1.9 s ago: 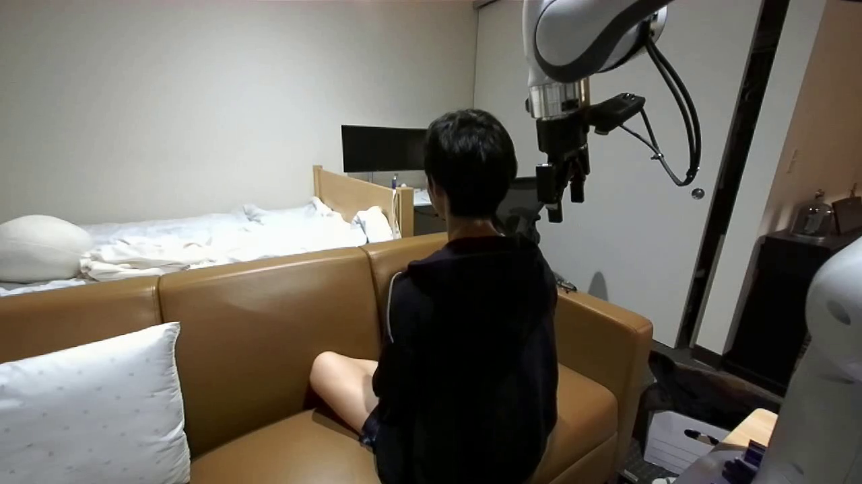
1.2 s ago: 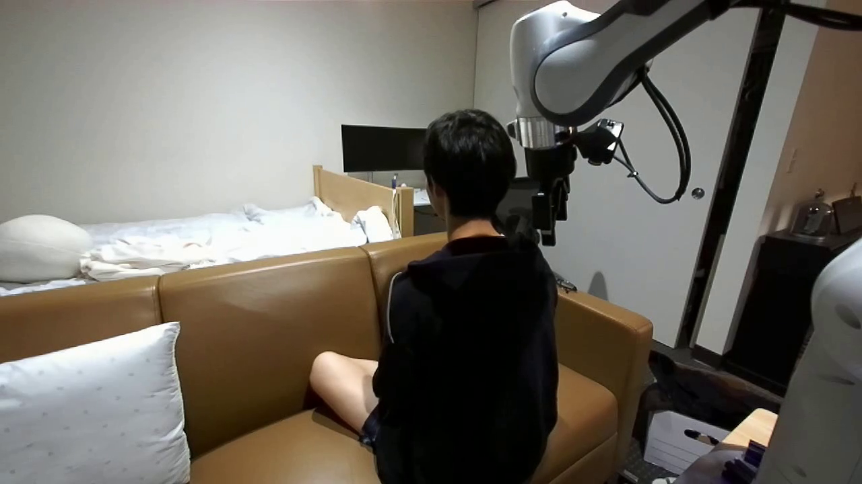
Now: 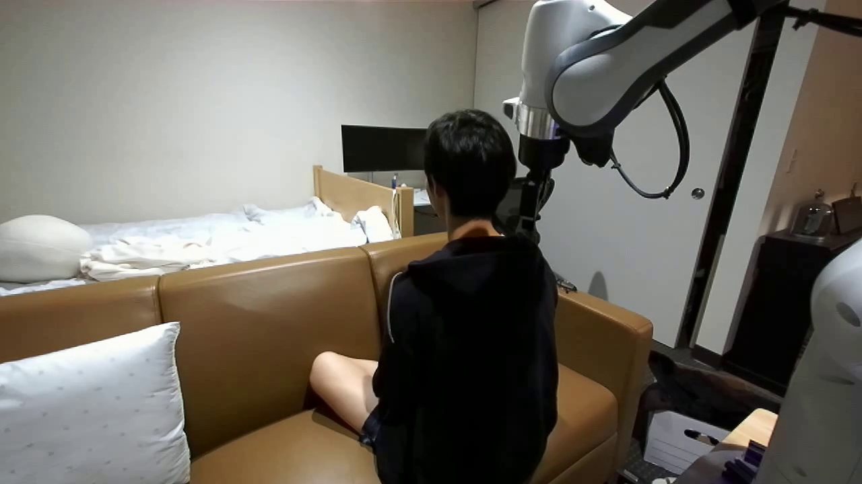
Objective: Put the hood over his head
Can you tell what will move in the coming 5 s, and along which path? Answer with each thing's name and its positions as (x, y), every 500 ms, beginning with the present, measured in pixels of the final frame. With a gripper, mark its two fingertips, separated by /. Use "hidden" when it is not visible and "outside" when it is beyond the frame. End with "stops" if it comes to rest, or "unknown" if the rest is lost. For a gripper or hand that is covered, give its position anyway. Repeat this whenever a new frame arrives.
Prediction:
gripper: (539, 201)/(528, 227) (539, 202)/(529, 228) (538, 203)/(528, 229) (500, 205)/(497, 229) (477, 234)/(488, 257) (493, 245)/(506, 266) (494, 245)/(507, 267) (498, 252)/(511, 272) (505, 260)/(516, 281) (511, 268)/(518, 283) (512, 274)/(514, 279)

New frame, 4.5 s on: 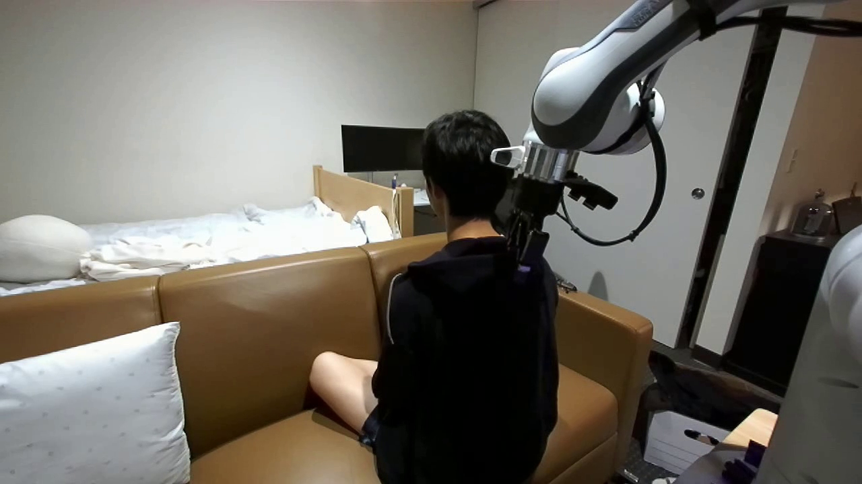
black hood: (475, 270) (475, 270) (477, 269) (481, 261) (485, 249) (484, 240) (482, 238) (482, 238) (489, 232) (496, 221) (501, 211)
gripper: (511, 268)/(518, 282) (512, 275)/(514, 279) (512, 269)/(513, 270) (509, 242)/(509, 243) (506, 213)/(506, 213) (496, 187)/(496, 187) (491, 189)/(491, 190) (491, 190)/(491, 191) (499, 182)/(499, 182) (507, 167)/(507, 168) (511, 145)/(511, 146)

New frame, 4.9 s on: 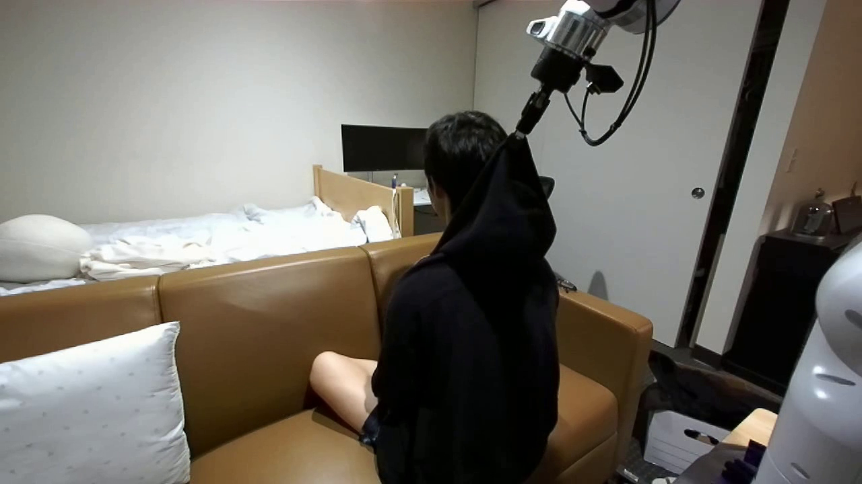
black hood: (501, 212) (502, 209) (502, 206) (503, 204) (505, 194) (505, 185) (506, 179) (506, 172) (506, 170) (503, 169) (497, 168)
gripper: (512, 151)/(512, 151) (506, 143)/(506, 144) (505, 145)/(505, 145) (506, 142)/(506, 142) (507, 127)/(507, 127) (507, 112)/(507, 112) (513, 100)/(513, 100) (508, 100)/(508, 100) (507, 100)/(507, 100) (501, 104)/(501, 104) (496, 98)/(496, 98)

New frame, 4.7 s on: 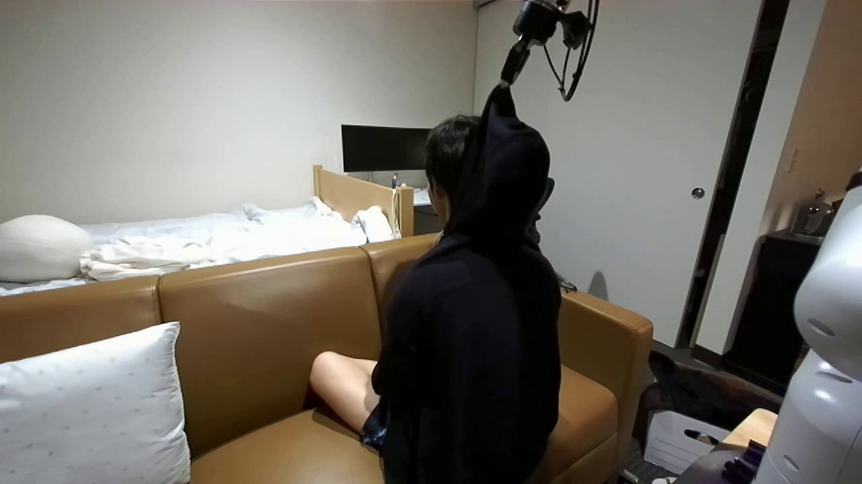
black hood: (500, 168) (494, 168) (488, 168) (485, 172) (483, 175) (482, 173) (480, 174) (481, 175) (487, 179) (493, 183) (493, 186)
gripper: (498, 101)/(498, 101) (492, 95)/(491, 95) (481, 104)/(481, 104) (481, 117)/(481, 117) (480, 114)/(480, 113) (474, 108)/(474, 108) (472, 112)/(471, 111) (471, 112)/(471, 111) (471, 116)/(470, 116) (477, 124)/(477, 123) (482, 134)/(482, 133)

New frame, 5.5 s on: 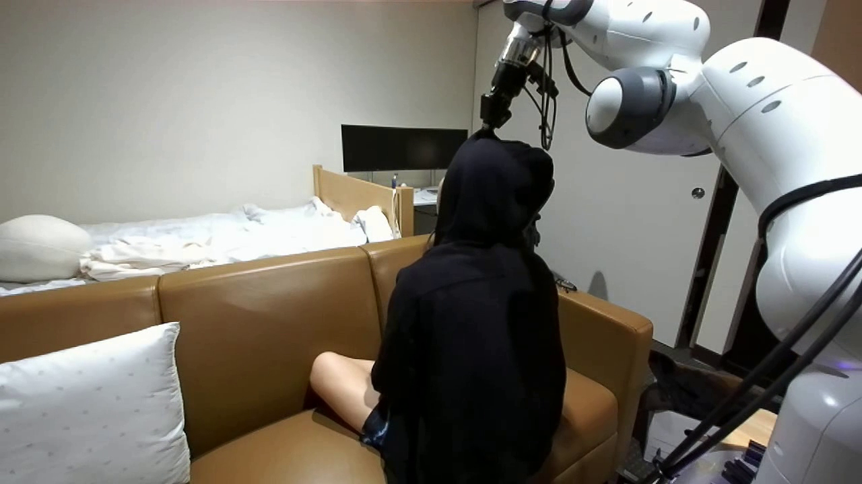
black hood: (494, 190) (493, 192) (493, 192) (492, 188) (490, 185) (486, 184) (484, 184) (482, 185) (478, 187) stops
gripper: (484, 141)/(483, 141) (481, 151)/(480, 150) (482, 154)/(478, 151) (487, 154)/(474, 146) (492, 143)/(473, 132) (496, 121)/(477, 109) (489, 110)/(469, 96) (479, 101)/(458, 83) (480, 98)/(457, 80) (479, 99)/(456, 80) (470, 98)/(447, 79)

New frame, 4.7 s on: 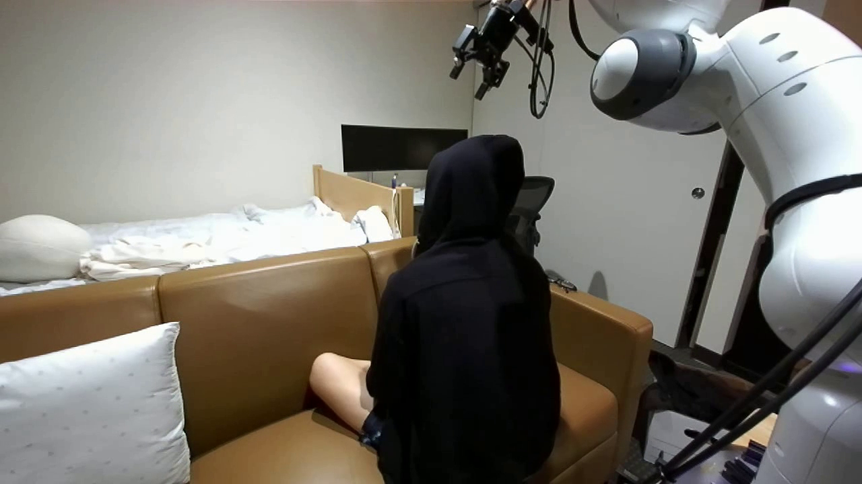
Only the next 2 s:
gripper: (478, 99)/(454, 80) (464, 97)/(441, 78) (444, 94)/(420, 74) stops

